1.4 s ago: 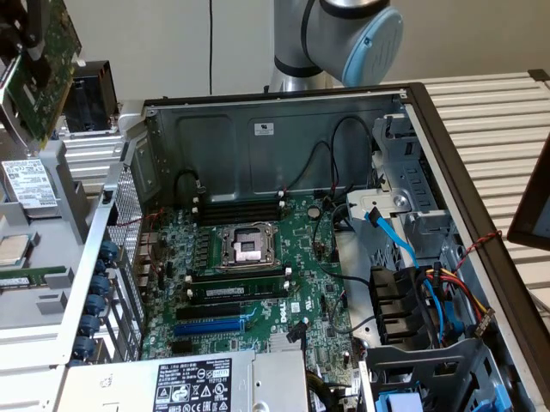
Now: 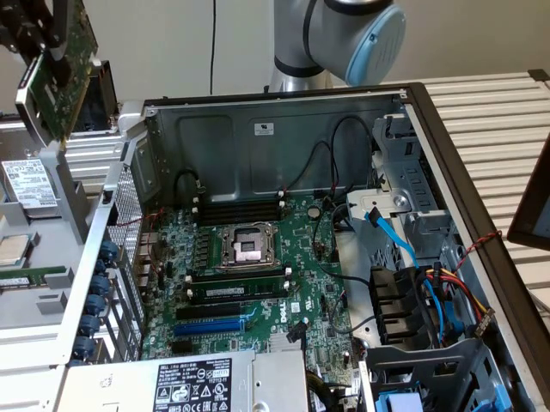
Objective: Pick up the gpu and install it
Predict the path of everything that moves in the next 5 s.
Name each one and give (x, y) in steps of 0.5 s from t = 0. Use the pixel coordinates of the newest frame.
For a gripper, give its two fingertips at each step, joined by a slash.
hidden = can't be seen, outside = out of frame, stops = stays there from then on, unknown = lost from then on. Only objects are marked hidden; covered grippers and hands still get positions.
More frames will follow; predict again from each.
green graphics card with black fan: (58, 69) (66, 67) (75, 65) (85, 63) (103, 62) (121, 63) (139, 65) (156, 66) (170, 67) (180, 66) (187, 67)
black two-finger gripper: (43, 85)/(63, 83) (52, 82)/(72, 81) (61, 79)/(81, 78) (72, 77)/(92, 76) (90, 77)/(111, 75) (108, 76)/(130, 75) (126, 76)/(149, 76) (143, 76)/(166, 76) (157, 76)/(180, 75) (168, 76)/(191, 75) (175, 76)/(199, 76)

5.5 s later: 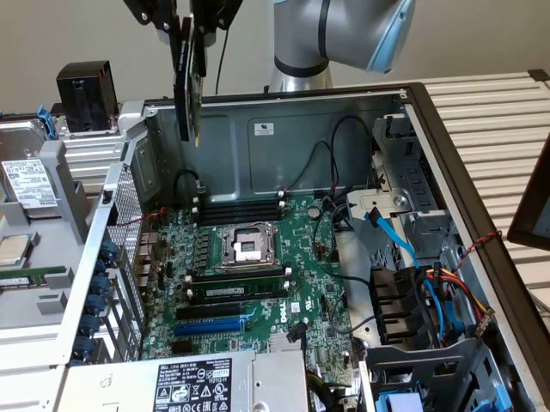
green graphics card with black fan: (191, 68) (188, 69) (190, 70) (199, 70) (211, 71) (223, 73) (235, 76) (247, 80) (253, 83) (256, 86) (259, 89)
black two-finger gripper: (179, 76)/(203, 76) (176, 77)/(200, 77) (177, 77)/(202, 77) (186, 77)/(211, 77) (199, 79)/(222, 79) (211, 82)/(234, 80) (225, 87)/(247, 84) (239, 92)/(260, 88) (247, 97)/(266, 93) (249, 102)/(268, 97) (252, 107)/(271, 101)

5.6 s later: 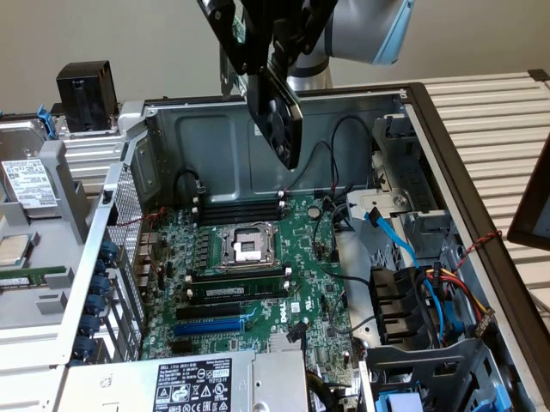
green graphics card with black fan: (262, 92) (263, 95) (264, 97) (266, 99) (265, 100) (264, 102) (263, 105) (261, 107) (260, 110) (258, 112) (257, 115)
black two-finger gripper: (255, 112)/(273, 106) (257, 116)/(275, 108) (260, 118)/(276, 109) (262, 120)/(278, 111) (263, 123)/(278, 113) (264, 126)/(278, 115) (265, 129)/(277, 118) (265, 132)/(275, 120) (265, 134)/(274, 122) stops

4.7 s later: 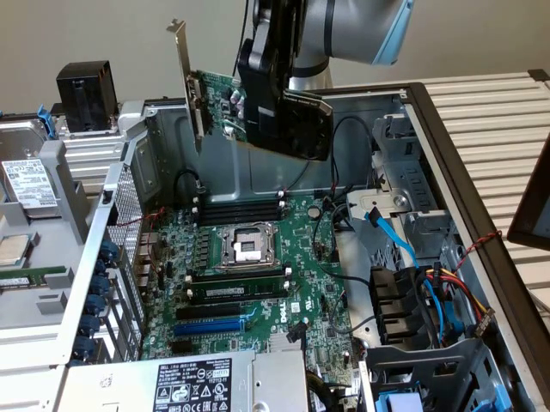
green graphics card with black fan: (258, 113) (256, 116) (254, 120) (252, 127) (249, 134) (246, 142) (240, 152) (235, 158) (230, 166) (227, 173) (223, 180)
black two-finger gripper: (266, 136)/(273, 124) (266, 138)/(273, 125) (266, 142)/(272, 129) (266, 147)/(271, 134) (266, 153)/(269, 140) (264, 160)/(267, 146) (258, 168)/(260, 155) (255, 174)/(256, 160) (251, 180)/(252, 166) (247, 186)/(248, 173) (244, 193)/(244, 179)

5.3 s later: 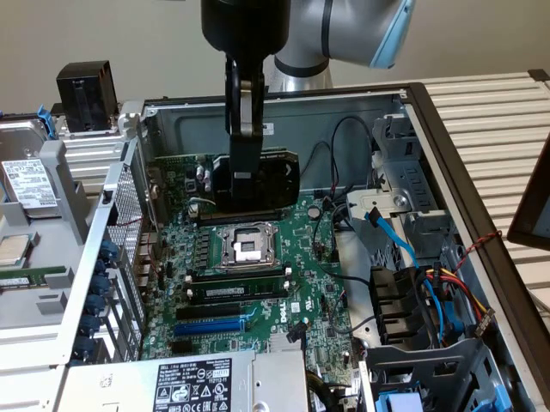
green graphics card with black fan: (221, 184) (218, 188) (216, 191) (213, 195) (211, 199) (210, 204) (208, 213) (207, 220) stops
black two-finger gripper: (242, 197)/(242, 183) (239, 200)/(240, 186) (236, 203)/(237, 189) (233, 206)/(234, 192) (231, 209)/(231, 195) (229, 214)/(229, 200) (227, 222)/(228, 209) (227, 230)/(228, 216) stops

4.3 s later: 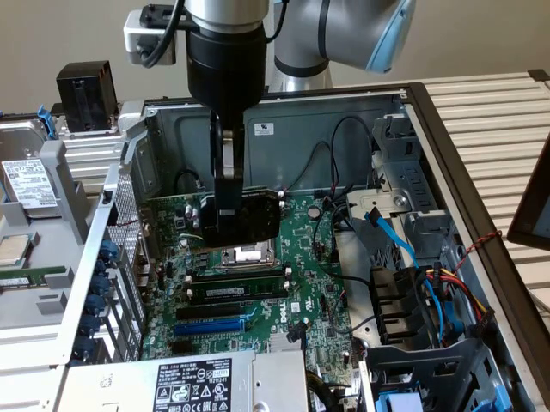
green graphics card with black fan: (207, 221) (207, 223) (205, 224) (203, 227) (203, 230) (202, 236) (201, 242) (201, 249) (200, 255) (199, 262) (198, 269)
black two-finger gripper: (227, 231)/(228, 217) (226, 233)/(227, 219) (224, 234)/(225, 221) (222, 237)/(223, 224) (221, 242)/(221, 228) (220, 248)/(220, 234) (219, 255)/(219, 241) (218, 262)/(219, 248) (217, 268)/(218, 255) (216, 275)/(217, 262) (215, 282)/(216, 268)

